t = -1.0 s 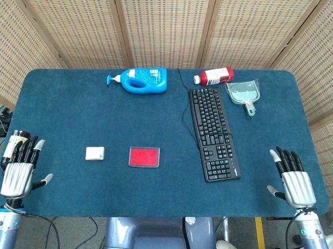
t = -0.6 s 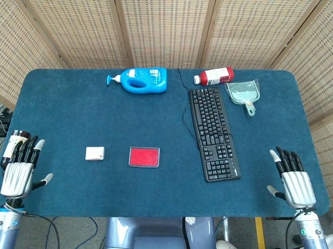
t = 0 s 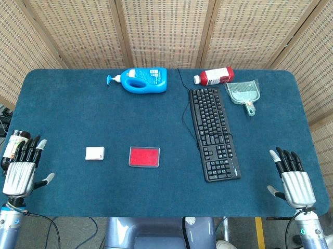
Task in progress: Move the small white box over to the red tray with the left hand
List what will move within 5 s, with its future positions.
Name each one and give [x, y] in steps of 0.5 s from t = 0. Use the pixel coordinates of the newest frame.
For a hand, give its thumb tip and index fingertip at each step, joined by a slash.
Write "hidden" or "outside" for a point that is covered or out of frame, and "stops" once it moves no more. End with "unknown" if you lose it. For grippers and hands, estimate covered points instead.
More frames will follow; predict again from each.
small white box: [95, 153] [95, 153] [95, 153] [95, 153] [95, 153] [95, 155] [100, 158] [121, 172] [134, 174] [136, 173] [140, 174]
left robot hand: [53, 174]/[46, 140] [62, 171]/[58, 137] [81, 164]/[84, 134] [93, 160]/[98, 136] [92, 163]/[96, 141] [94, 161]/[97, 145] [98, 165]/[101, 148] [119, 179]/[123, 161] [132, 181]/[136, 164] [135, 180]/[138, 163] [137, 182]/[142, 162]
right robot hand: [268, 187]/[271, 151] [268, 187]/[271, 151] [268, 188]/[270, 152] [270, 187]/[273, 151] [270, 186]/[274, 151] [270, 187]/[273, 151] [269, 187]/[272, 151] [271, 187]/[275, 150] [272, 186]/[277, 149] stops

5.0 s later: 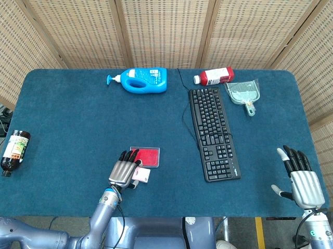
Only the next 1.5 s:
left robot hand: [137, 182]/[142, 162] [138, 182]/[143, 161] [120, 178]/[123, 152] [96, 174]/[97, 144]

